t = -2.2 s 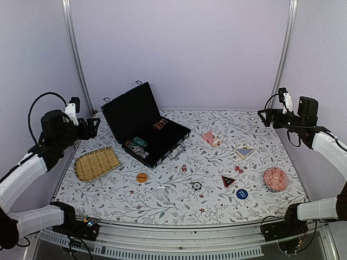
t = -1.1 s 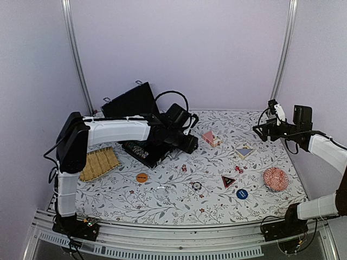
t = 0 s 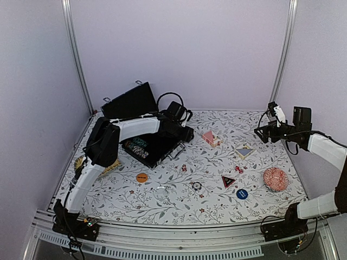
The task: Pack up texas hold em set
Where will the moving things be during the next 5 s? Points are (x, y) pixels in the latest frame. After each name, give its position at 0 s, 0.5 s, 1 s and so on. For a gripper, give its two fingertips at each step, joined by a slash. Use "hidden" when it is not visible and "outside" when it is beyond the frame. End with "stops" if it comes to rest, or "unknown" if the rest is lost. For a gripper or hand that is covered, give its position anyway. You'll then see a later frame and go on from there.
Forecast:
black poker case: (145, 127) (155, 131) (167, 134) (174, 136) stops
red die: (184, 169) (186, 174) (189, 180) (190, 183) stops
robot's left gripper: (183, 135)/(193, 138) (188, 137)/(196, 142) (205, 152)/(209, 157) (207, 158)/(212, 167) (181, 173)/(181, 173) (170, 181)/(170, 181) (166, 175)/(166, 175) (171, 165)/(180, 172) (169, 162)/(178, 166) (169, 163)/(178, 167) (168, 165)/(178, 168)
robot's right gripper: (255, 130)/(269, 124) (255, 131)/(268, 125) (255, 131)/(268, 125) (254, 132)/(268, 126) (252, 133)/(264, 126) (252, 135)/(263, 127) (251, 136)/(263, 128) (238, 145)/(246, 136) (232, 165)/(238, 159) (233, 169)/(237, 164) (235, 169)/(238, 166)

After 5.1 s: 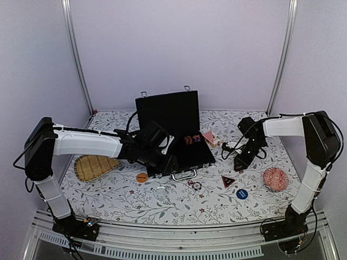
red die: (237, 168) (237, 168) hidden hidden hidden hidden hidden (181, 153) stops
robot's left gripper: (168, 165)/(177, 168) (168, 165)/(177, 168) (156, 166)/(165, 169) (142, 166)/(152, 167) (141, 166)/(151, 167) (142, 165)/(152, 166) (144, 164)/(154, 165) (157, 160)/(166, 162) (160, 161)/(169, 163) stops
robot's right gripper: (235, 170)/(238, 166) (236, 169)/(238, 167) (219, 148)/(220, 146) (187, 147)/(188, 145) (183, 152)/(185, 150) (182, 156)/(186, 150) (193, 147)/(197, 140) (233, 164)/(237, 159) (241, 173)/(244, 169) (239, 174)/(243, 170) (241, 172)/(242, 170)

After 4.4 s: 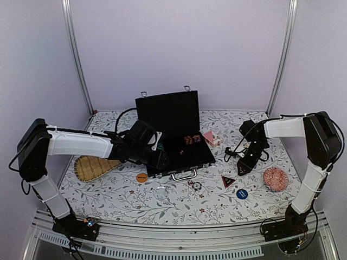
red die: (241, 171) (240, 167) hidden hidden hidden hidden hidden (175, 153) (175, 153) (177, 153) (178, 153)
robot's left gripper: (161, 161)/(170, 163) (161, 161)/(170, 163) (153, 165)/(162, 167) (142, 168)/(151, 170) (141, 169)/(150, 170) (141, 169)/(150, 170) (143, 167)/(152, 168) (167, 150)/(167, 150) (170, 156)/(170, 156) (175, 155)/(175, 155) (174, 155)/(177, 155)
robot's right gripper: (239, 175)/(243, 170) (241, 173)/(242, 170) (215, 148)/(216, 146) (178, 150)/(179, 147) (175, 155)/(176, 152) (175, 155)/(178, 149) (177, 154)/(180, 148) (219, 146)/(222, 141) (234, 156)/(237, 152) stops

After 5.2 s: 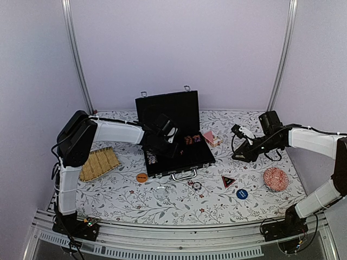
robot's left gripper: (172, 154)/(178, 155) (182, 149)/(189, 153) (190, 182)/(194, 187) (190, 180)/(194, 185) (193, 181)/(196, 184) (193, 182)/(194, 184) (192, 163)/(194, 165) (175, 146)/(177, 147) (172, 150)/(174, 151) stops

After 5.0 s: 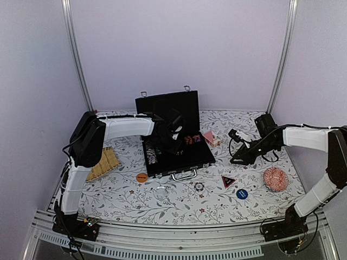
robot's left gripper: (171, 152)/(175, 153) (170, 148)/(175, 150) (170, 146)/(170, 146) (170, 151)/(170, 151) (173, 153)/(173, 153) (175, 153)/(175, 153) stops

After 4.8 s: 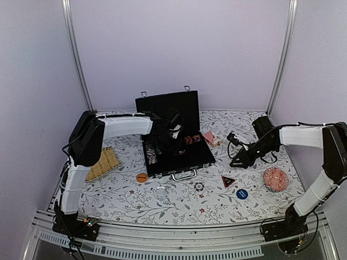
blue card deck: (244, 151) (244, 151) (244, 151) (244, 151) (244, 151) (244, 151) (244, 151) (236, 153) (227, 156) stops
robot's left gripper: (175, 152)/(177, 153) (173, 150)/(178, 152) (172, 152)/(172, 152) (175, 154)/(175, 154) (172, 152)/(172, 152) (170, 141)/(181, 145) (171, 149)/(181, 153) (174, 149)/(183, 152) (174, 150)/(184, 153) stops
robot's right gripper: (231, 165)/(233, 161) (231, 164)/(233, 161) (231, 165)/(233, 161) (231, 165)/(233, 161) (231, 165)/(233, 161) (235, 148)/(244, 140) (241, 149)/(253, 145) (236, 154)/(247, 153) (231, 165)/(239, 159) (224, 159)/(228, 147) (222, 162)/(225, 151)

